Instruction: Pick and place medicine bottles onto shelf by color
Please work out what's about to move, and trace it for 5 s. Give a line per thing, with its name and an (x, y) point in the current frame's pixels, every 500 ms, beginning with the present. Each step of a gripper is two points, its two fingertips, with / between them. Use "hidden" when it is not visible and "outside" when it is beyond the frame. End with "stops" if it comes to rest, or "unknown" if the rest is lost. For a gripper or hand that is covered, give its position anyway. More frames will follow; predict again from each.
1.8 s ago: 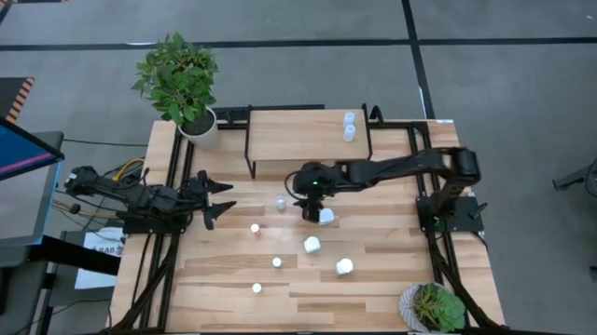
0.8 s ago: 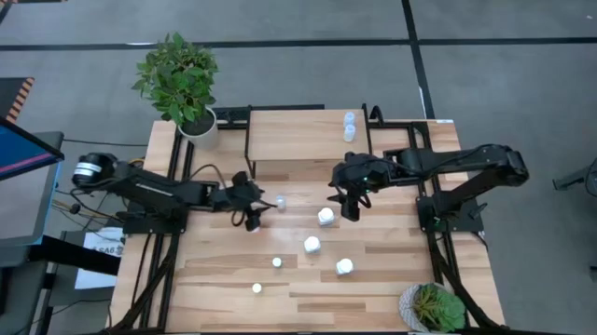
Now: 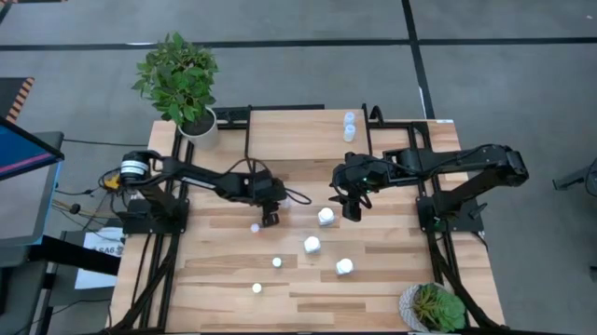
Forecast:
small white medicine bottle: (285, 202) (297, 201) stops
robot's left gripper: (279, 198)/(280, 203) (290, 195)/(291, 200) (265, 197)/(265, 202) (240, 199)/(241, 204) (238, 192)/(239, 197) stops
robot's right gripper: (329, 200)/(331, 186) (330, 200)/(331, 187) (330, 202)/(332, 188) (317, 204)/(320, 191) (309, 201)/(312, 188) (302, 210)/(304, 198) (297, 203)/(300, 191) (296, 204)/(298, 191) stops

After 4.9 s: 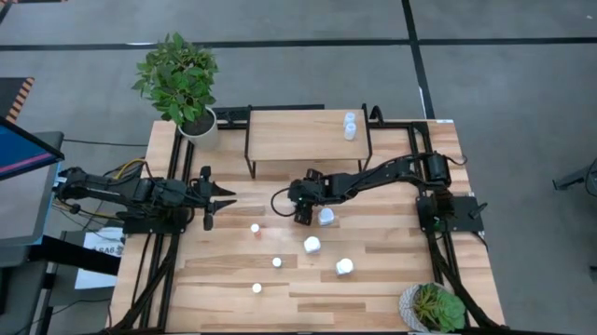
small white medicine bottle: (297, 201) hidden hidden hidden hidden (363, 146) (355, 145) stops
robot's right gripper: (295, 206)/(300, 190) (293, 205)/(297, 190) (294, 202)/(296, 195) (301, 197)/(303, 190) (346, 164)/(350, 158) (365, 145)/(370, 139) (352, 146)/(357, 142) (347, 146)/(353, 140) (349, 144)/(358, 135) (343, 152)/(350, 141) (344, 191)/(347, 177)

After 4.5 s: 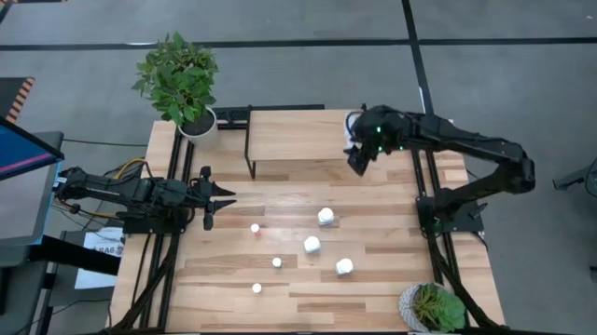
robot's right gripper: (343, 152)/(350, 141) (344, 191)/(347, 177) (343, 209)/(343, 194) (343, 225)/(343, 209) (337, 239)/(335, 224) (329, 221)/(329, 205) (328, 225)/(326, 208) (328, 223)/(326, 208) (328, 225)/(327, 209) (344, 224)/(346, 207) (353, 227)/(357, 210)

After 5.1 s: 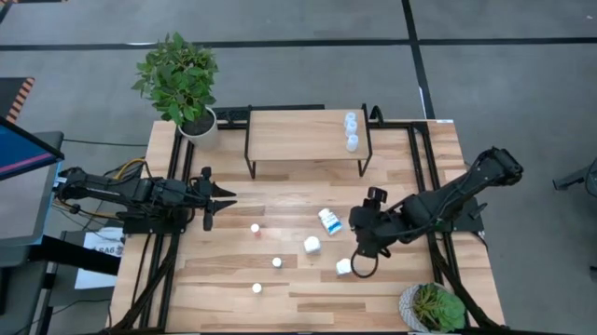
robot's right gripper: (352, 229)/(356, 211) (350, 231)/(354, 213) (350, 231)/(353, 213) (349, 232)/(353, 214) (346, 219)/(354, 204) (336, 223)/(344, 209) (329, 227)/(338, 215) stops

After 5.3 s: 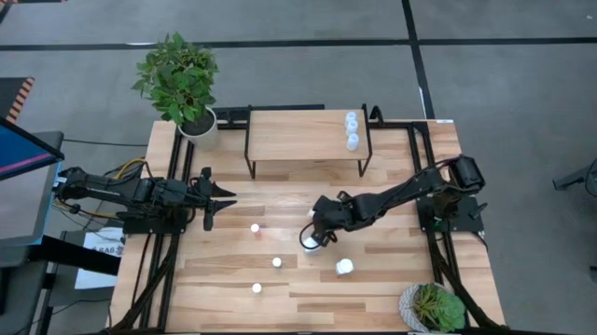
large white bottle with blue label: (320, 220) (316, 202) (339, 207) (329, 204) (327, 176) (317, 174) (300, 189) (284, 203) (277, 211) stops
robot's left gripper: (237, 195)/(237, 201) (237, 195)/(237, 201) (237, 195)/(237, 201) (237, 195)/(237, 201) (237, 195)/(237, 201) (238, 185)/(239, 191) (258, 179)/(260, 184) (259, 190)/(260, 196) (267, 194)/(268, 200) (274, 191)/(276, 198) (274, 187)/(276, 194)
robot's right gripper: (319, 222)/(326, 213) (315, 211)/(321, 200) (333, 213)/(344, 203) (321, 208)/(332, 201) (318, 174)/(331, 170) (315, 170)/(328, 166) (271, 205)/(278, 192) (275, 216)/(281, 202) stops

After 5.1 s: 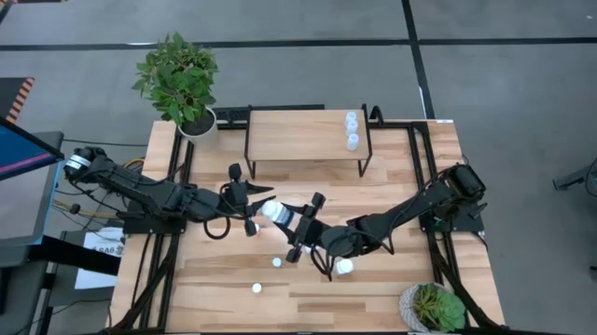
large white bottle with blue label: (278, 213) (278, 210) (279, 210) (279, 210) (285, 200) (296, 155) (292, 142) stops
robot's left gripper: (274, 190)/(276, 196) (272, 194)/(274, 200) (273, 194)/(275, 200) (273, 192)/(275, 198) (269, 185)/(272, 191) (256, 199)/(258, 205) (254, 204)/(255, 210) stops
robot's right gripper: (275, 216)/(282, 202) (275, 213)/(282, 199) (275, 213)/(283, 198) (276, 213)/(284, 199) (281, 204)/(290, 191) (290, 159)/(303, 152) (286, 145)/(299, 141) (285, 142)/(298, 137) stops

